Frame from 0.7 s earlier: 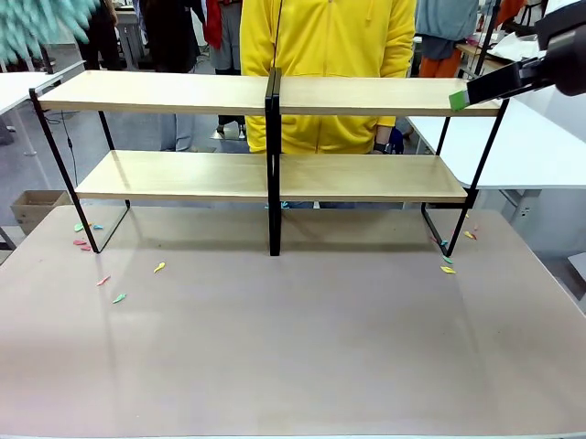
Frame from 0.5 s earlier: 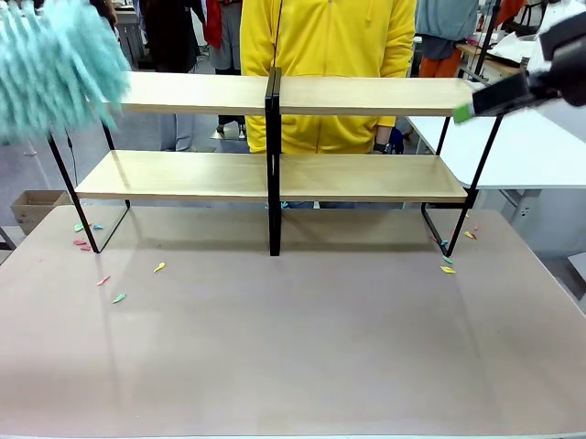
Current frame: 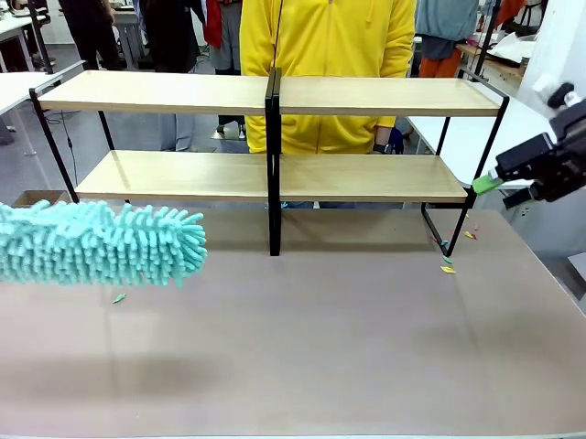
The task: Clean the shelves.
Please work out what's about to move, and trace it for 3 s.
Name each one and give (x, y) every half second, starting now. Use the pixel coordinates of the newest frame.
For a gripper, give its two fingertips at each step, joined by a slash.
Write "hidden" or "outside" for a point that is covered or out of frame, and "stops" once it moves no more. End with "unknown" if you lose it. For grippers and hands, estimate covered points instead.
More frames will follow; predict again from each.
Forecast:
turquoise microfiber duster: (97, 244) (99, 238) (103, 316) (97, 327) stops
robot's left gripper: outside outside outside outside outside/(37, 156) (3, 155)/(46, 167) (1, 156)/(45, 164)
robot's right gripper: (506, 205)/(477, 188) (511, 222)/(483, 201) (509, 220)/(480, 199) (498, 214)/(474, 186) (494, 188)/(494, 134) (490, 194)/(487, 142) (493, 195)/(489, 142)

